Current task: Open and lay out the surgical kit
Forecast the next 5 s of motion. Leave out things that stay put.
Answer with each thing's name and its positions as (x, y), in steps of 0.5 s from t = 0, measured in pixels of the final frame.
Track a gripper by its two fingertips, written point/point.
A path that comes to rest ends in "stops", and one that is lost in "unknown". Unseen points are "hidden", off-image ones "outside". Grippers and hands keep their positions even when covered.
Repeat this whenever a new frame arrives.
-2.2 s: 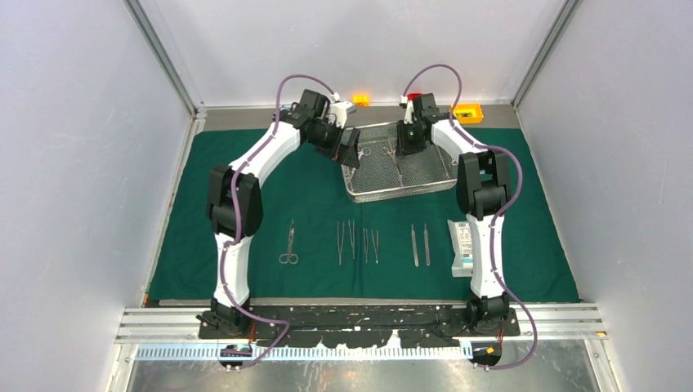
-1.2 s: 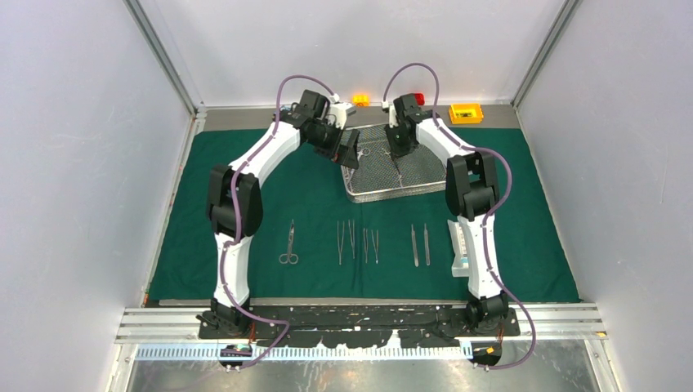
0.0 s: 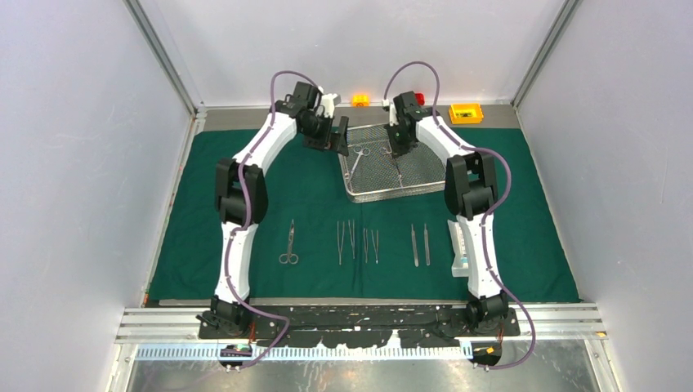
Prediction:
wire mesh tray: (398, 161) (398, 161) (391, 159) (378, 159) (366, 159) (355, 159) stops
long shiny surgical scissors: (358, 160) (358, 160) (352, 158) (340, 156) (329, 156) (319, 157) stops
thin ring-handled forceps: (394, 164) (394, 163) (388, 162) (377, 162) (366, 162) (356, 161) stops
robot's left gripper: (325, 150)/(348, 154) (331, 154)/(353, 157) (331, 156)/(345, 161) (313, 147)/(325, 152) (289, 150)/(303, 156) (284, 130)/(307, 139) (314, 137)/(326, 146) (317, 149)/(326, 155) (317, 152)/(324, 157) stops
robot's right gripper: (393, 156)/(393, 156) (394, 150)/(395, 150) (400, 153)/(405, 152) (407, 153)/(412, 152) (406, 155)/(412, 154) stops

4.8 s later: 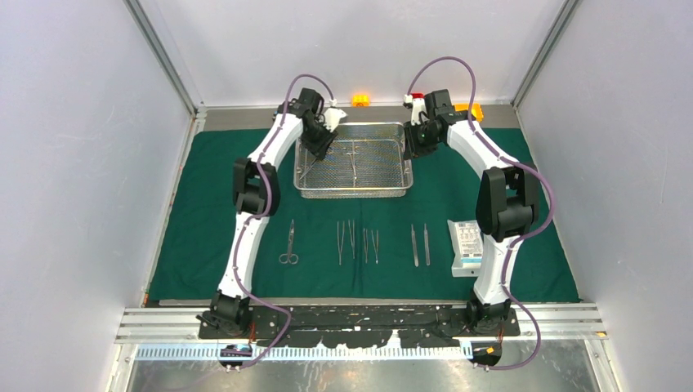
robot's left gripper: (319, 155)/(324, 159) (320, 158)/(320, 158) (322, 158)/(323, 158) (324, 155)/(326, 156) (323, 155)/(329, 160) (325, 154)/(329, 158) (327, 156)/(327, 156) (333, 153)/(333, 153) (335, 147)/(336, 148) (337, 148)/(341, 150) (337, 148)/(342, 151)

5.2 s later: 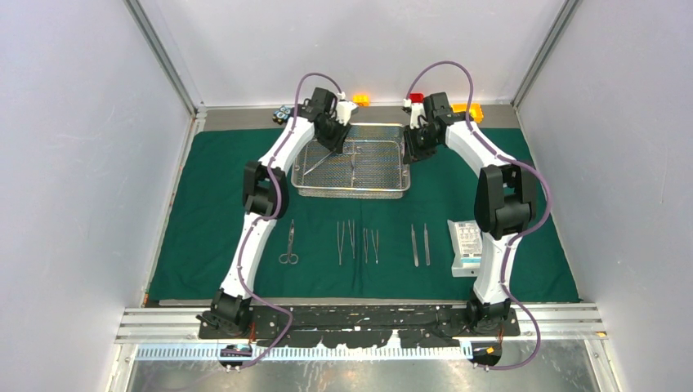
long shiny surgical scissors: (324, 160) (324, 160) (325, 160) (332, 163) (334, 160) (333, 155) (335, 152) (345, 182) stops
robot's left gripper: (337, 149)/(341, 152) (339, 150)/(340, 152) (341, 150)/(341, 150) (348, 152)/(348, 152) (350, 146)/(350, 146) (350, 138)/(350, 138) (351, 136)/(351, 136) (350, 158)/(350, 158) (351, 158)/(354, 163) (363, 166)/(368, 178) (366, 174)/(370, 184)
robot's right gripper: (405, 162)/(408, 162) (404, 162)/(408, 162) (404, 163)/(408, 162) (404, 163)/(408, 162) (404, 163)/(408, 162) (404, 161)/(408, 161) (402, 155)/(405, 154) (382, 142)/(385, 143) (385, 149)/(389, 150) (434, 148)/(437, 149) (438, 150)/(441, 151)

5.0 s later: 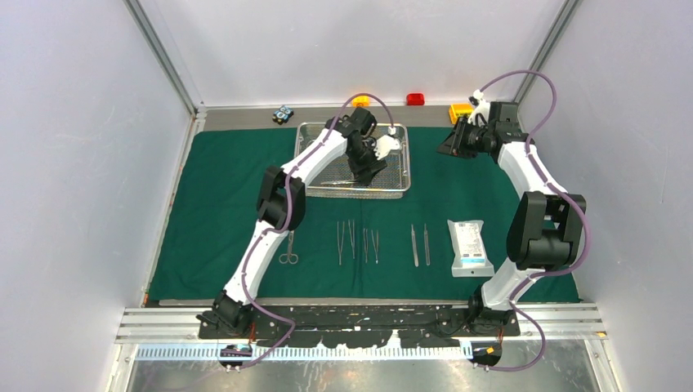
long shiny surgical scissors: (346, 181) (346, 181) (345, 177) (339, 169) (341, 168) stops
robot's left gripper: (367, 174)/(370, 185) (367, 176)/(369, 182) (366, 171)/(368, 177) (354, 157)/(358, 162) (355, 144)/(355, 144) (353, 139)/(356, 145) (349, 159)/(353, 168) stops

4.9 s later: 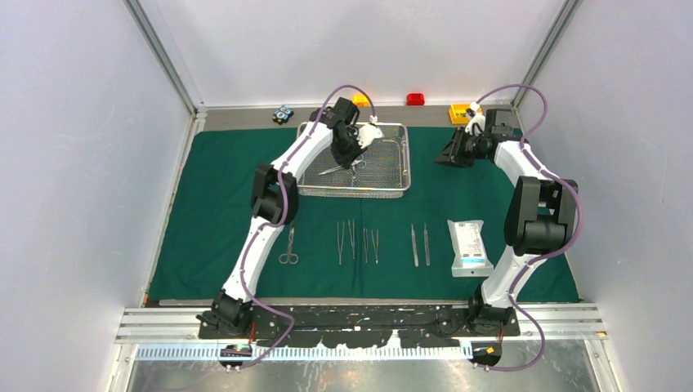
long shiny surgical scissors: (343, 167) (343, 158) (339, 153) (333, 165) (334, 173) (334, 172) (334, 171) (334, 169) (343, 157) (352, 144) (356, 139)
robot's left gripper: (348, 166)/(349, 167) (350, 156)/(350, 157) (348, 148)/(349, 150) (339, 162)/(340, 164) (343, 171)/(343, 173) (343, 169)/(343, 171) (343, 168)/(344, 170) (340, 162)/(344, 171) (311, 136)/(331, 137) (328, 150)/(340, 135) (343, 150)/(352, 133)
robot's right gripper: (436, 161)/(439, 162) (436, 162)/(439, 163) (419, 153)/(422, 154) (376, 139)/(380, 140) (361, 148)/(364, 153) (353, 158)/(355, 162) (353, 164)/(354, 165) (354, 162)/(354, 162) (367, 135)/(367, 135) (371, 138)/(371, 139) (373, 140)/(373, 140)

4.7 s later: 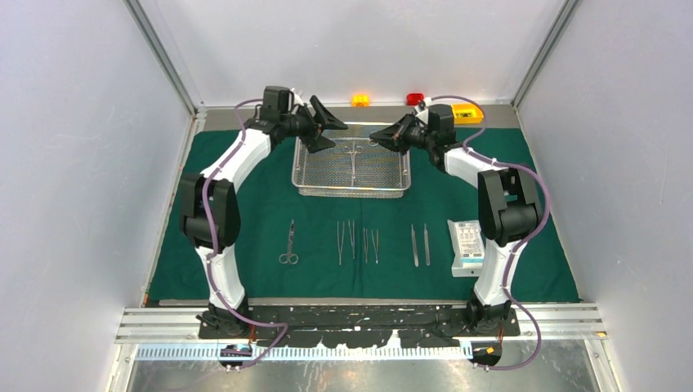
long shiny surgical scissors: (355, 140) (356, 139) (356, 139) (360, 142) (361, 145) (347, 151) (331, 169) (297, 210) (267, 246) stops
robot's left gripper: (336, 144)/(346, 127) (343, 149)/(352, 134) (347, 142)/(352, 134) (350, 137)/(351, 133) (347, 137)/(348, 135) (342, 136)/(342, 136) (330, 157)/(330, 157) (296, 224)/(296, 224) (277, 231)/(277, 231) stops
robot's right gripper: (372, 139)/(372, 139) (373, 137)/(373, 138) (373, 139)/(373, 139) (374, 143)/(374, 143) (372, 148)/(372, 150) (370, 153)/(372, 161) (404, 139)/(407, 145) (407, 142)/(412, 145) (408, 145)/(413, 147) stops

